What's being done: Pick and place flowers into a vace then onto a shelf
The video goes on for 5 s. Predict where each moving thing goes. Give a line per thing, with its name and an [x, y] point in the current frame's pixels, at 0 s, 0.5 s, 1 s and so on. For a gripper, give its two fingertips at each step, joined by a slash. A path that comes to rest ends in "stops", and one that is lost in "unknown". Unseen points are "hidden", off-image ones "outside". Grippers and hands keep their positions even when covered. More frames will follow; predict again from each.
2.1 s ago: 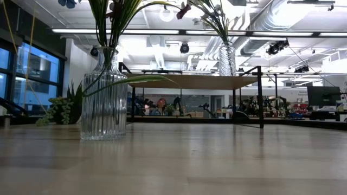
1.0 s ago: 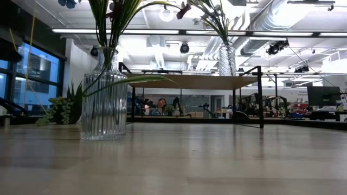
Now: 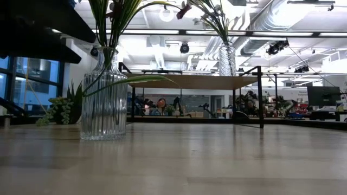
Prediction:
ribbed glass flower vase: [105, 95] [105, 95] [105, 95] [105, 95] [105, 95] [110, 96] [112, 96] stops
left gripper: [80, 60]/[95, 39] [97, 62]/[114, 45] [95, 68]/[116, 56] [97, 66]/[121, 56] [101, 66]/[121, 59] [105, 68]/[124, 64] [106, 67]/[129, 62] [107, 67]/[131, 62] [109, 69]/[132, 67] stops

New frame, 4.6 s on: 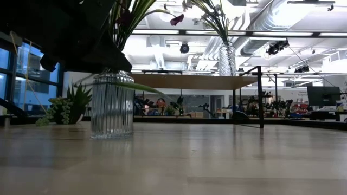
ribbed glass flower vase: [113, 96] [114, 95] [116, 83] [120, 50] [132, 13] [139, 2] [138, 5] [134, 8] [136, 10] [141, 15] [145, 24]
left gripper: [110, 69]/[131, 68] [111, 68]/[132, 67] [115, 57]/[135, 55] [119, 25]/[137, 23] outside outside outside outside outside outside outside

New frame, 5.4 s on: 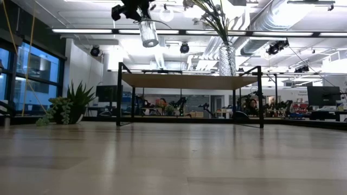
ribbed glass flower vase: [148, 31] [148, 31] [148, 35] [146, 43] [144, 46] [149, 56] [148, 59] [147, 59] [151, 59] stops
left gripper: [140, 20]/[150, 18] [141, 20]/[150, 19] [141, 25]/[149, 24] [140, 33]/[148, 32] [138, 36]/[146, 35] [144, 45]/[152, 45] [145, 48]/[153, 48] [145, 48]/[154, 49] [148, 48]/[158, 49] stops

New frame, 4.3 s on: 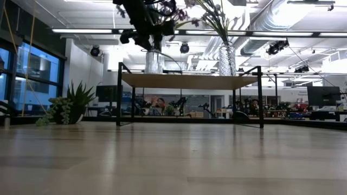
left gripper: [150, 50]/[160, 51] [150, 49]/[160, 51] [149, 49]/[160, 50] [148, 49]/[160, 50] [145, 50]/[160, 50] [145, 49]/[162, 49] [142, 47]/[160, 46] [143, 47]/[160, 47] [145, 45]/[164, 45] [146, 40]/[166, 40] [149, 32]/[169, 31]

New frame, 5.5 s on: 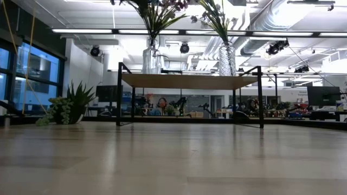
left gripper: [144, 9]/[166, 4] outside outside outside outside outside outside outside [61, 4]/[63, 2] [62, 8]/[63, 5] [62, 13]/[64, 10]

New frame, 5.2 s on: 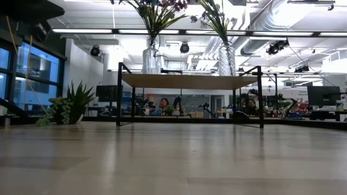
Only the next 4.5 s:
left gripper: [62, 14]/[65, 11] [61, 21]/[63, 19] [63, 25]/[65, 23] [64, 38]/[66, 35] [69, 43]/[70, 40] [83, 43]/[85, 40] [90, 43]/[92, 40] [88, 45]/[89, 43] [88, 52]/[90, 50] [88, 55]/[90, 52]
right gripper: outside outside outside outside outside outside outside [285, 10]/[309, 0] [275, 25]/[296, 3] [273, 29]/[295, 9]

